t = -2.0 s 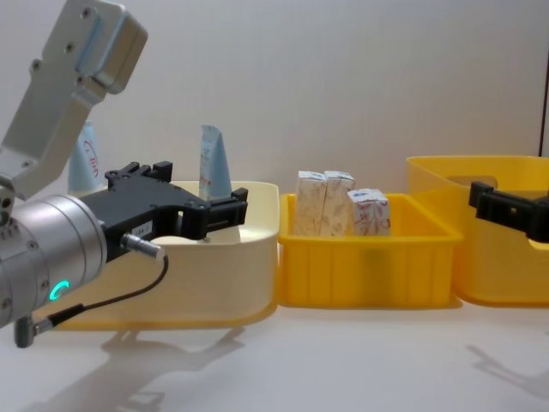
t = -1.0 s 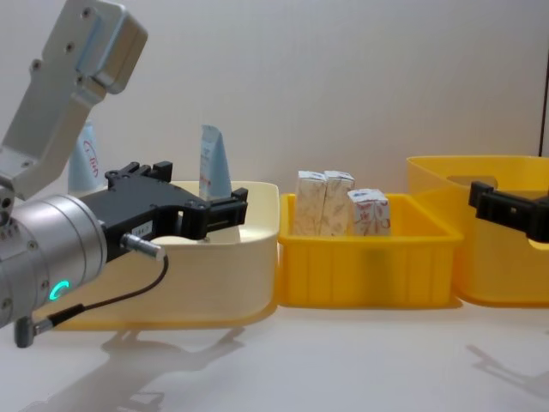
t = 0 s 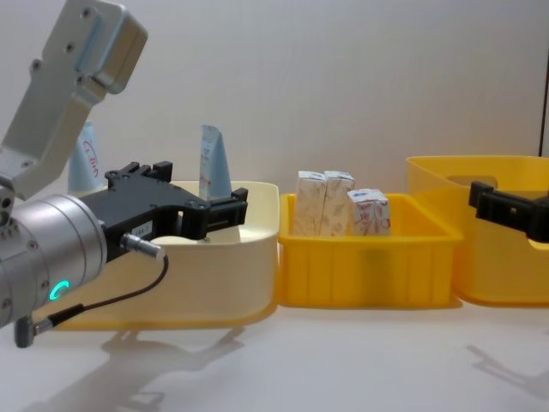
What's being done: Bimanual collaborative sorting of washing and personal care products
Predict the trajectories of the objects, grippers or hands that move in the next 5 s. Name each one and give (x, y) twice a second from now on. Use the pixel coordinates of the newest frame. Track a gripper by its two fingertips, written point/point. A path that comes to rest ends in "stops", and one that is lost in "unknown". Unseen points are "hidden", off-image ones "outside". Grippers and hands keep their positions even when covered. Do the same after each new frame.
right gripper: (475, 195)/(547, 191) (445, 186)/(514, 182) (415, 179)/(479, 174) (386, 175)/(448, 171) (360, 175)/(419, 171) (345, 185)/(404, 180) (337, 194)/(397, 189) (335, 206)/(394, 199) (336, 215)/(388, 208) (347, 215)/(375, 210) (347, 209)/(375, 204)

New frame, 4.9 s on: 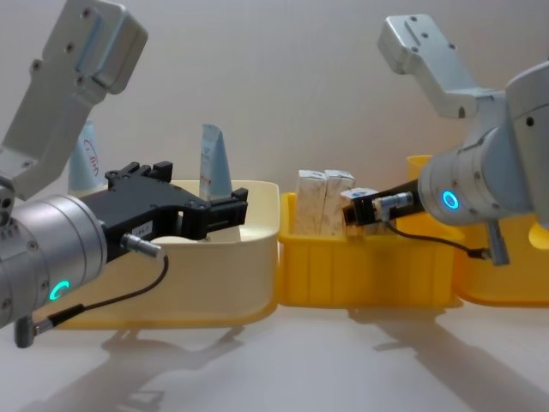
red-patterned tissue pack: (365, 238) (368, 206) (387, 139) (469, 70) (536, 66) (535, 93) (516, 149) hidden hidden hidden hidden
left gripper: (164, 172)/(240, 203) (164, 172)/(240, 203) (164, 172)/(240, 203) (164, 172)/(240, 203) (164, 172)/(240, 203) (164, 172)/(240, 203) (164, 172)/(240, 203) (164, 172)/(240, 203) (166, 167)/(242, 197) (178, 150)/(250, 180) (185, 139)/(253, 168)
right gripper: (347, 215)/(375, 210) (347, 183)/(375, 178) (366, 117)/(394, 114) (447, 49)/(476, 49) (517, 44)/(538, 45) (520, 67)/(546, 66) (503, 74)/(546, 70) (486, 77)/(547, 70) (482, 77)/(547, 70) stops

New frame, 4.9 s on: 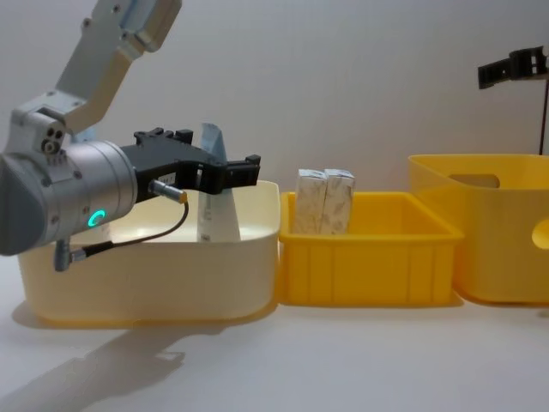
blue and white tube: (218, 208) (218, 208) (218, 208) (218, 208) (216, 208) (214, 208) (212, 208) (211, 208) (210, 208) (210, 200) (210, 188)
left gripper: (185, 140)/(254, 168) (185, 137)/(252, 165) (184, 136)/(251, 163) (183, 142)/(249, 169) (189, 154)/(241, 175) (198, 167)/(232, 181) (204, 177)/(224, 185) (205, 177)/(222, 184) (206, 177)/(220, 183) (207, 168)/(221, 174) (209, 153)/(224, 158)

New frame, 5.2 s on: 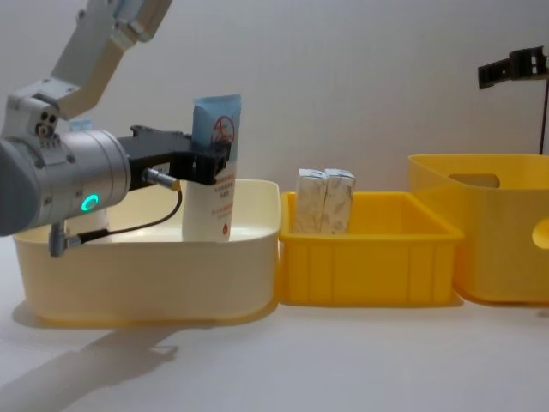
blue and white tube: (210, 183) (213, 163) (215, 148) (222, 118) (234, 76) (244, 42) (245, 38) (247, 33) stops
left gripper: (210, 147)/(225, 152) (213, 128)/(227, 133) (214, 113)/(229, 118) (221, 84)/(236, 87) (234, 42)/(248, 43) (244, 8)/(259, 7) (245, 4)/(260, 4) stops
right gripper: (481, 77)/(547, 70) (481, 77)/(547, 70) (481, 77)/(547, 70) (460, 79)/(524, 71) (426, 81)/(483, 73) (387, 82)/(440, 74) (334, 78)/(388, 72) (281, 75)/(336, 70) (272, 82)/(329, 70) (265, 76)/(323, 63) (247, 79)/(290, 70)

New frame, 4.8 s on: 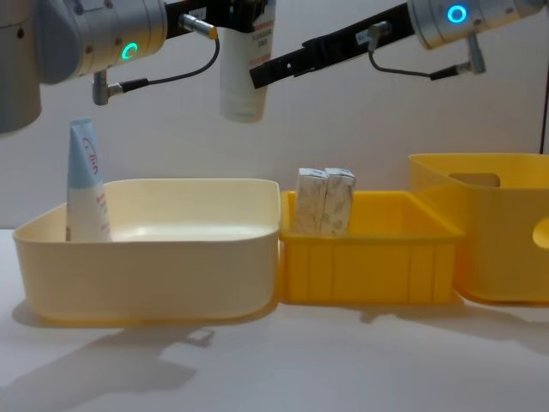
blue and white tube: (247, 33) (246, 33) (245, 36) (245, 36) (244, 36) (244, 36) (244, 36) (253, 32) (299, 14) (350, 0) (426, 6)
left gripper: (247, 1)/(262, 0) (247, 1)/(262, 0) (247, 1)/(262, 0) (247, 1)/(262, 0) (247, 1)/(262, 0) (246, 1)/(263, 1) (237, 1)/(271, 4) (222, 0)/(283, 8) (217, 0)/(286, 9) stops
right gripper: (254, 78)/(298, 69) (236, 81)/(280, 71) (217, 81)/(267, 70) (216, 80)/(253, 72) (215, 79)/(243, 73) (215, 79)/(243, 73) (215, 79)/(243, 73) (225, 75)/(253, 69) (272, 52)/(299, 47) (325, 33)/(352, 29) (403, 42)/(429, 39)

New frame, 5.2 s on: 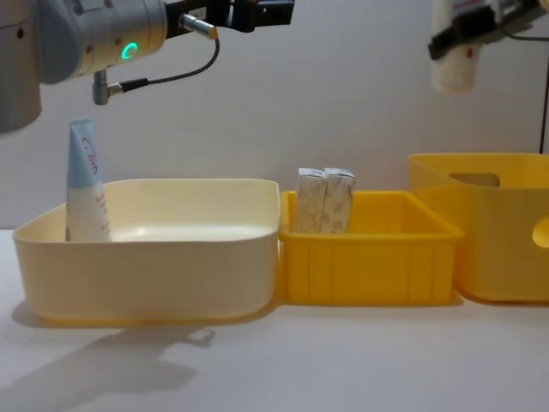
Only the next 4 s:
blue and white tube: (456, 9) (493, 45) (509, 85) (501, 166) (514, 232) (522, 239) stops
right gripper: (433, 51)/(460, 47) (469, 88)/(497, 82) (490, 124)/(519, 117) (506, 142)/(540, 135) (516, 146)/(547, 138) (520, 147)/(547, 139) stops

